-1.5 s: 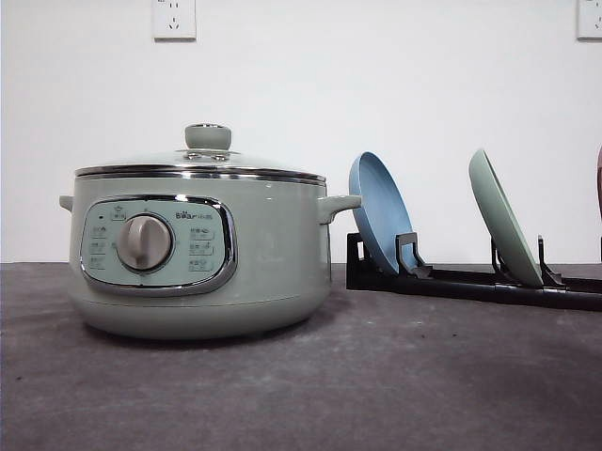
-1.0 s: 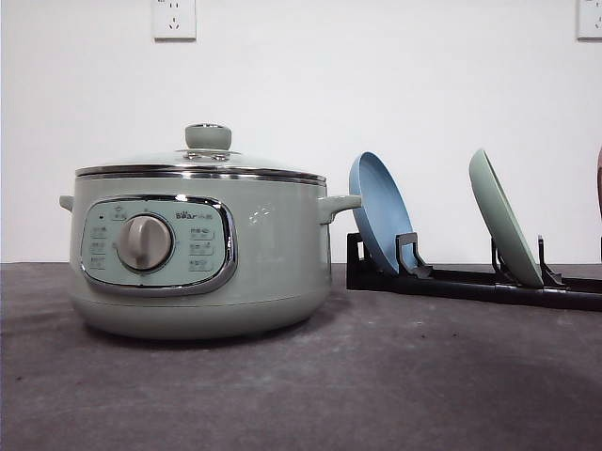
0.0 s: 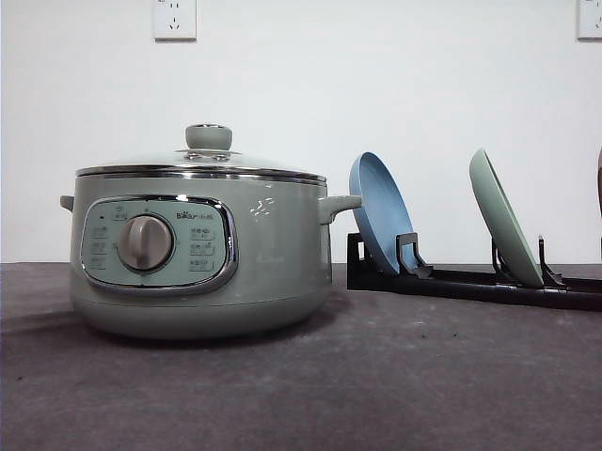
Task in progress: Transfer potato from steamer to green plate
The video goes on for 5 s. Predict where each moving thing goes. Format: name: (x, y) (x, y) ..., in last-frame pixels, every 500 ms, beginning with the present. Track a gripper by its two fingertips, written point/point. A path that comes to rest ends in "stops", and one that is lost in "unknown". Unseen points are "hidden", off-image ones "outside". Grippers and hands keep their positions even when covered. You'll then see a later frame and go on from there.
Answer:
green plate: (505, 219) (505, 219) (505, 219) (505, 219) (505, 219) (505, 219) (505, 219) (507, 218) (507, 149) (535, 82) (544, 106)
robot's right gripper: outside outside outside outside outside/(515, 36) (448, 102)/(489, 129) (449, 150)/(479, 167) (463, 169)/(464, 169) (465, 106)/(465, 106) (481, 8)/(481, 8) outside

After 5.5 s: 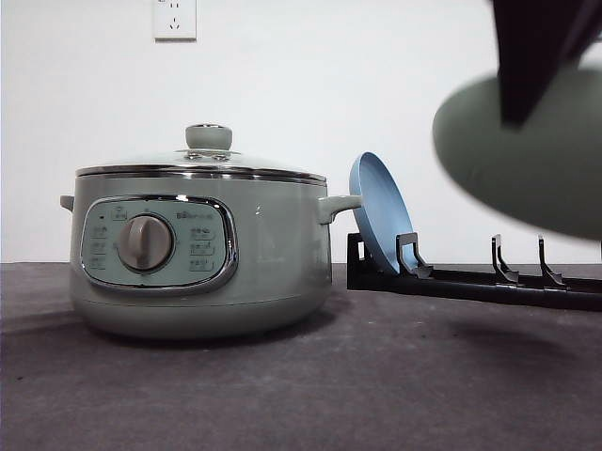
green plate: (547, 152) (535, 235) (523, 318) (515, 368) stops
robot's left gripper: outside outside outside outside outside outside outside (155, 38)/(211, 4) (202, 118)/(257, 103) (218, 157)/(272, 146) (229, 153)/(259, 148)
robot's right gripper: (501, 114)/(501, 114) (471, 287)/(471, 287) (448, 382)/(458, 374) (324, 211)/(412, 230) outside/(514, 1) outside outside outside outside stops

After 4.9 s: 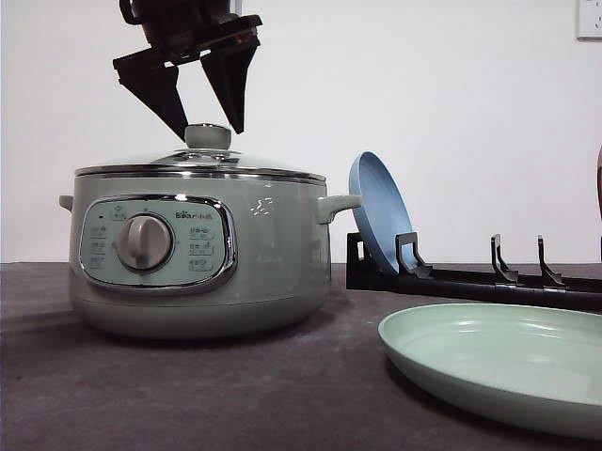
glass steamer lid: (201, 161) (201, 161) (201, 161) (201, 155) (200, 90) (173, 82) (94, 78) (43, 78) (31, 79) stops
robot's left gripper: (228, 154)/(261, 148) (228, 154)/(257, 148) (237, 166)/(250, 163) (244, 162)/(245, 161) (242, 86)/(242, 86) (219, 73)/(220, 73) (130, 65)/(131, 65) (58, 68)/(59, 68) (50, 68)/(51, 68) stops
robot's right gripper: outside outside outside outside outside outside outside outside outside/(526, 10) (274, 4)/(315, 50) (172, 103)/(215, 124)

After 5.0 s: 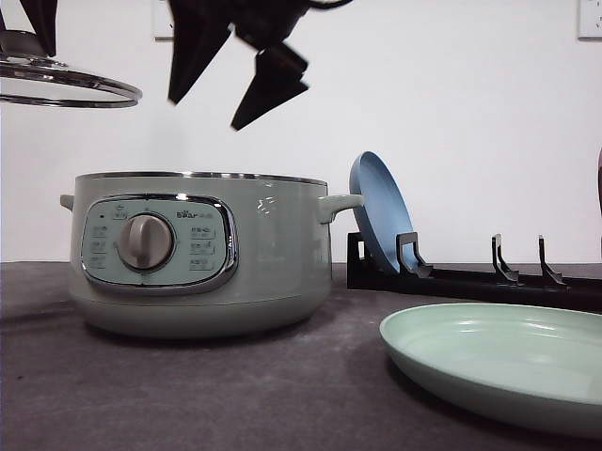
orange-brown potato: hidden hidden hidden hidden hidden (254, 150) (365, 123) (477, 96) (530, 159) (527, 275) (527, 320)
robot's right gripper: (172, 103)/(215, 124) (153, 172)/(194, 180) (157, 235)/(197, 237) (170, 244)/(200, 246) (168, 239)/(183, 242) (220, 100)/(233, 108) outside outside (471, 151)/(488, 159) (490, 269)/(509, 273) (493, 324)/(513, 327)

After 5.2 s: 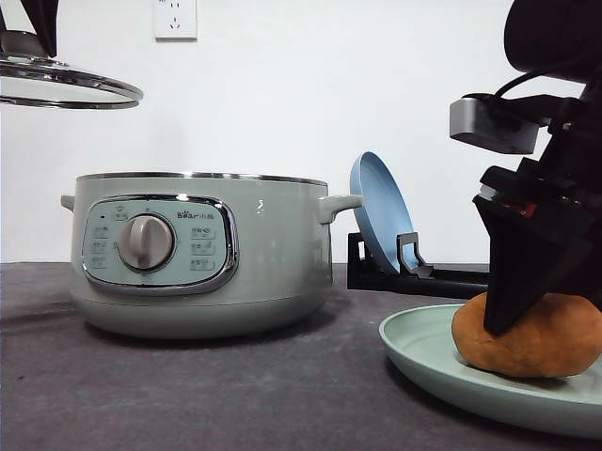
glass steamer lid: (33, 79) (33, 79) (35, 78) (41, 77) (65, 77) (120, 76) (175, 75) (185, 102) (198, 124) (204, 151) (204, 156)
robot's left gripper: (52, 69)/(53, 69) (52, 68)/(53, 68) (59, 68)/(60, 68) (60, 69)/(61, 68) (97, 68)/(97, 68) (155, 62)/(156, 62) (216, 65)/(217, 65) (229, 92)/(229, 92) (241, 117)/(242, 117) (247, 152)/(248, 151) (247, 166)/(247, 165)
robot's right gripper: (489, 330)/(511, 333) (481, 277)/(536, 288) outside outside outside outside outside outside outside outside outside

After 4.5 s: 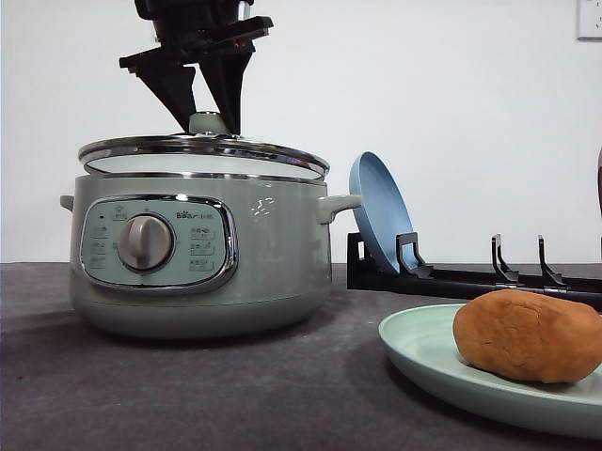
robot's left gripper: (247, 152)/(248, 151) (247, 166)/(247, 165) (246, 166)/(249, 165) (229, 166)/(280, 155) (178, 10)/outside outside outside outside outside outside outside

